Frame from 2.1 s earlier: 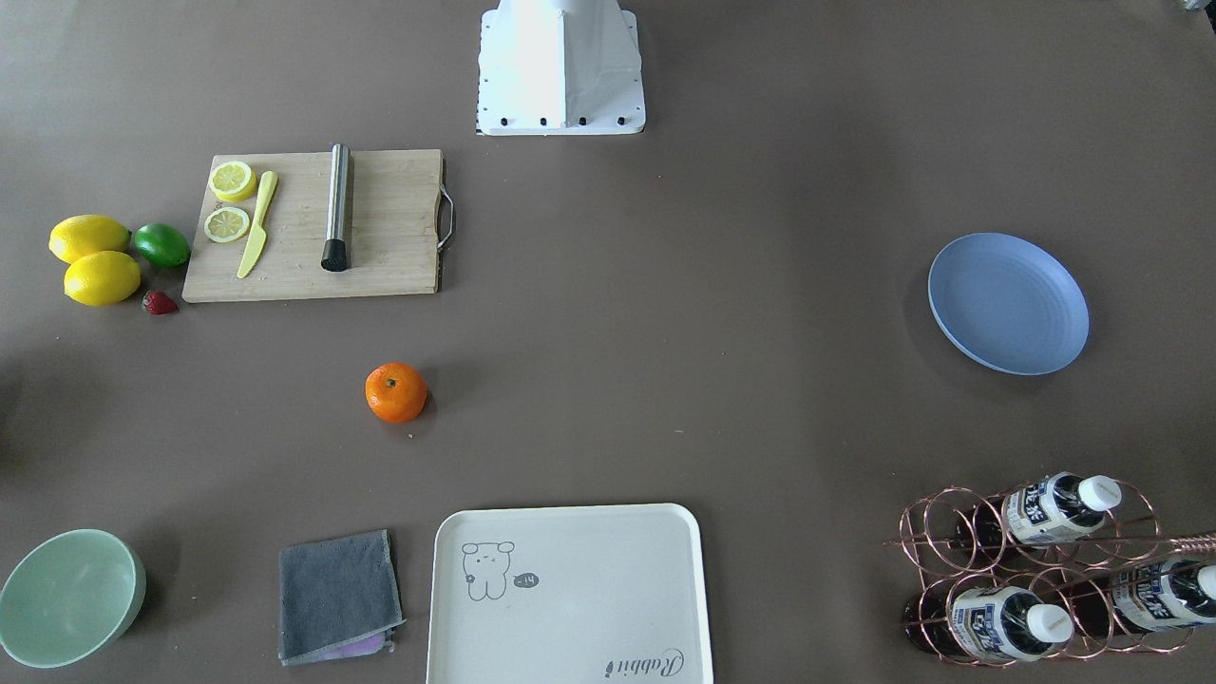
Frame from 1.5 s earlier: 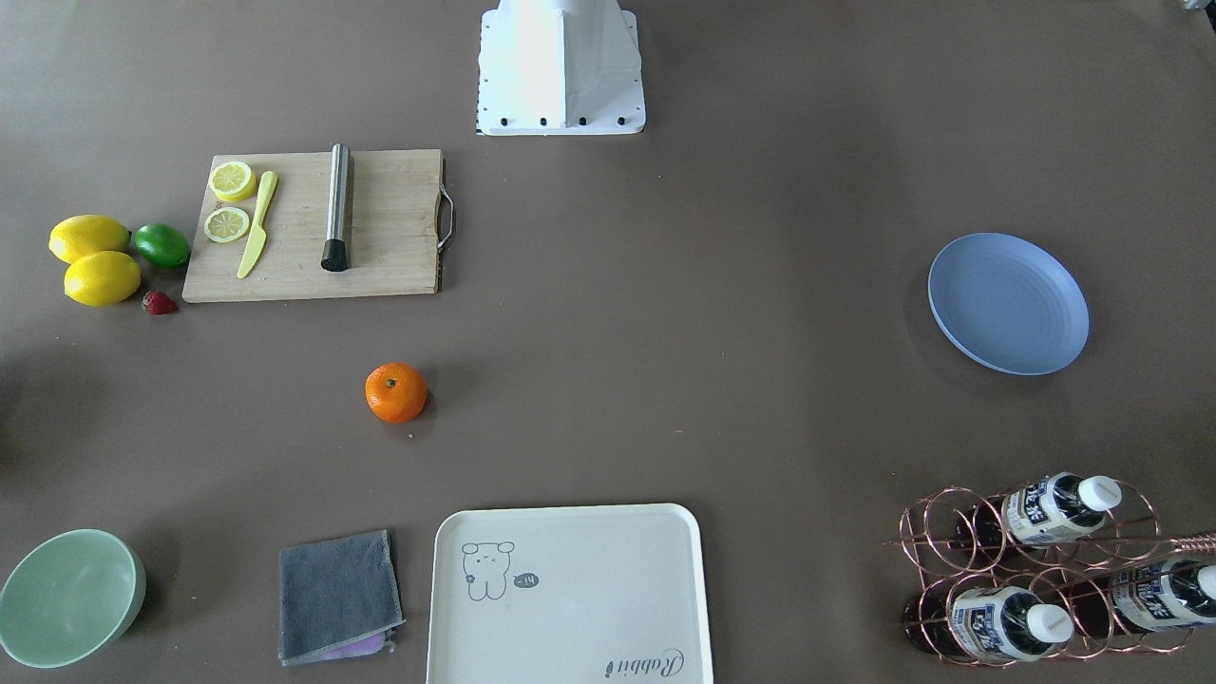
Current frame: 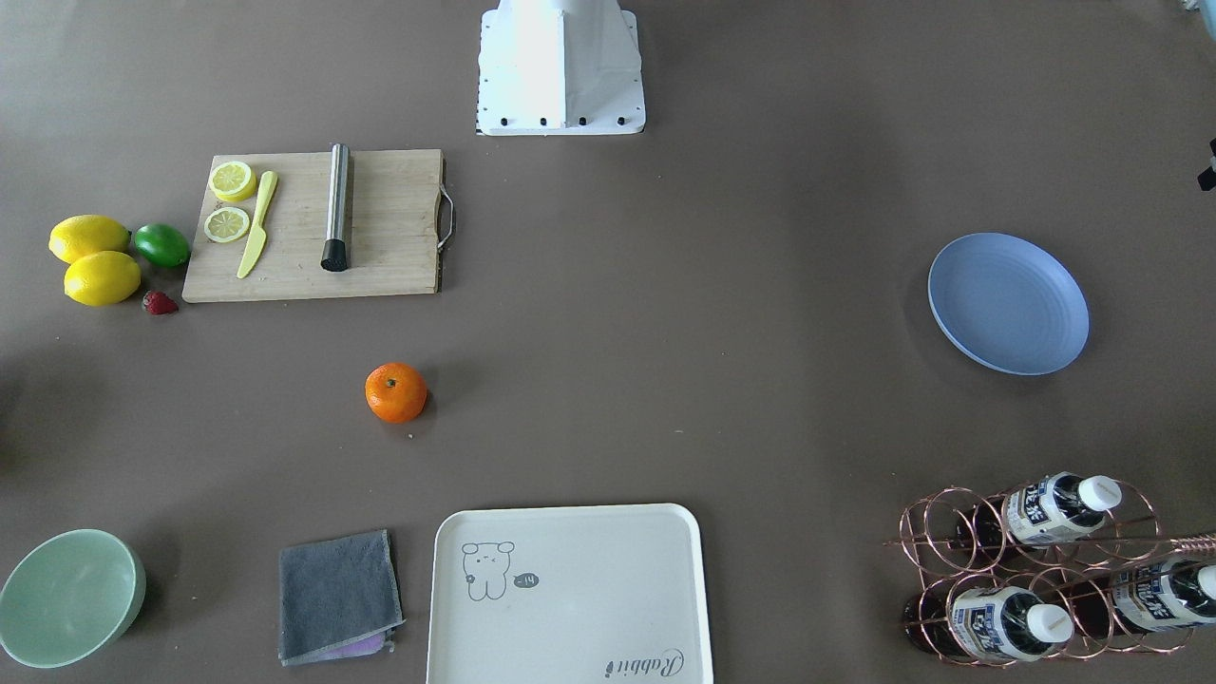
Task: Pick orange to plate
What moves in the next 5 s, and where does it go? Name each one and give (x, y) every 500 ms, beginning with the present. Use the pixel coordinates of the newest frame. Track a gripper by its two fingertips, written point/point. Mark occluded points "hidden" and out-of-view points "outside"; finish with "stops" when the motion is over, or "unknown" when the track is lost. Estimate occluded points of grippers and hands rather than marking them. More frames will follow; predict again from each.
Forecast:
blue plate: (1009, 304) (1009, 304) (1009, 304) (1009, 304) (1009, 304) (1009, 304) (1008, 304) (1003, 307) (998, 310) (968, 311) (877, 304)
robot's left gripper: outside/(1206, 186) outside/(1202, 185) outside/(1202, 186) outside/(1201, 186) outside/(1190, 203) (1176, 287)/(1117, 277) (1125, 316)/(1071, 306) (1098, 319)/(1063, 312) (1077, 317)/(1075, 316) (1057, 314)/(1055, 313) (948, 296)/(946, 296)
robot's right gripper: outside outside outside outside outside outside outside outside outside outside (14, 287)/outside

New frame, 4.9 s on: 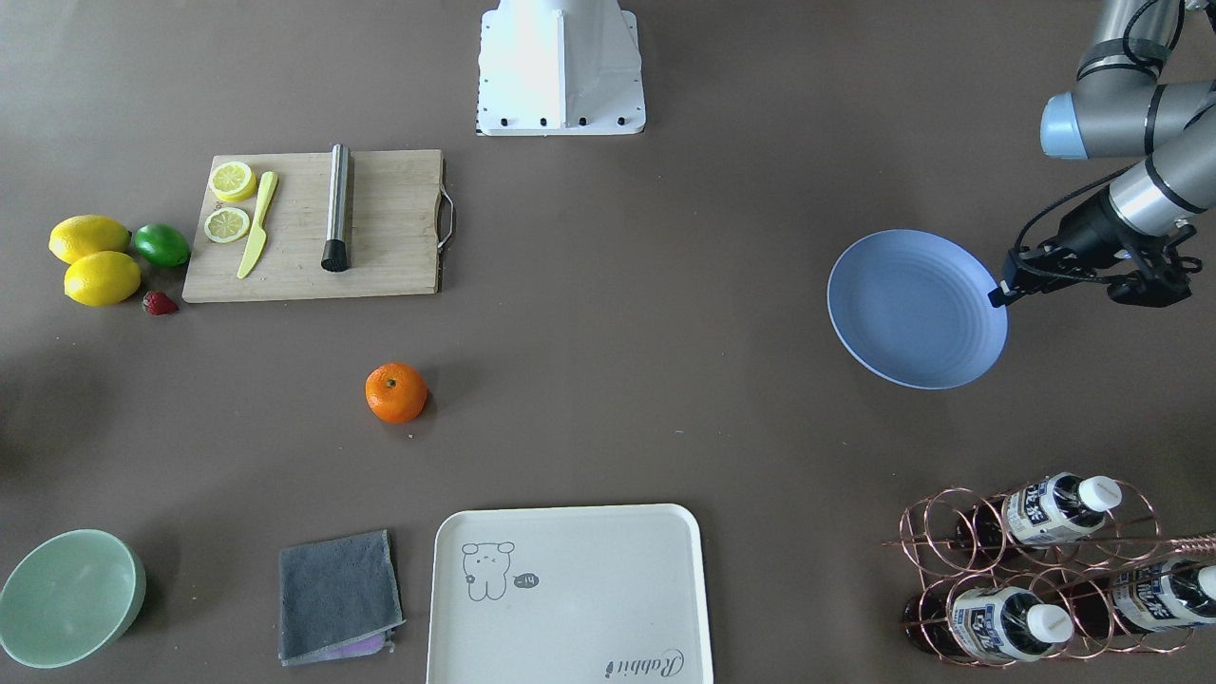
blue plate: (918, 310) (771, 289) (624, 269) (561, 259) (538, 255) stops
orange: (395, 393) (395, 393) (395, 393) (395, 393) (399, 392) (407, 388) (416, 384) (455, 348) (534, 264) (542, 246) (547, 234)
robot's left gripper: (992, 302)/(990, 302) (831, 275)/(829, 275) (691, 255)/(689, 255) (620, 236)/(618, 236) (619, 237)/(595, 237) (636, 232)/(583, 233) (636, 232)/(583, 233) (671, 244)/(615, 245) (799, 286)/(740, 285) (819, 291)/(759, 290) (827, 291)/(767, 290)
robot's right gripper: outside (135, 313)/(57, 336) (292, 323)/(216, 341) (376, 335)/(302, 349) (409, 360)/(337, 373) (426, 381)/(356, 393) (423, 387)/(365, 395) (477, 341)/(424, 347) (566, 248)/(518, 252) (573, 231)/(527, 235) (570, 232)/(508, 238)

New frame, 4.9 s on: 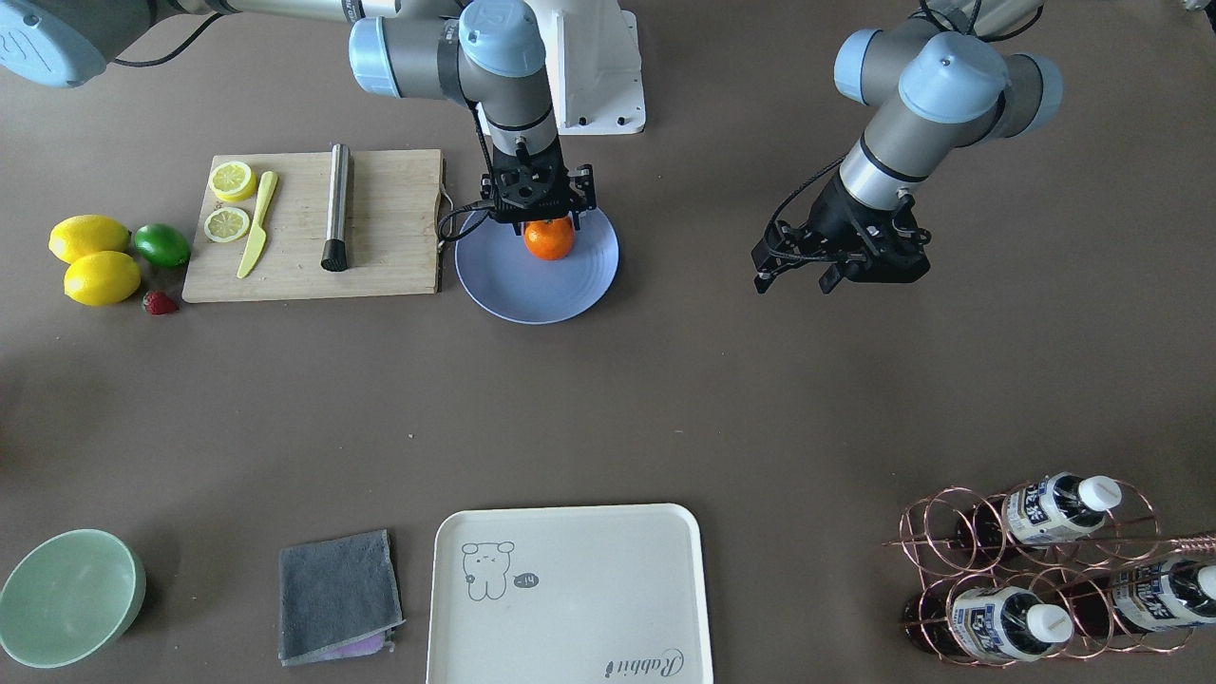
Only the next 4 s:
robot's left gripper: (820, 290)/(760, 289) (913, 304)/(850, 300) (1156, 299)/(1086, 286) outside outside outside stops
robot's right gripper: (572, 231)/(520, 236) (495, 260)/(427, 267) (257, 303)/(178, 319) outside outside outside stops

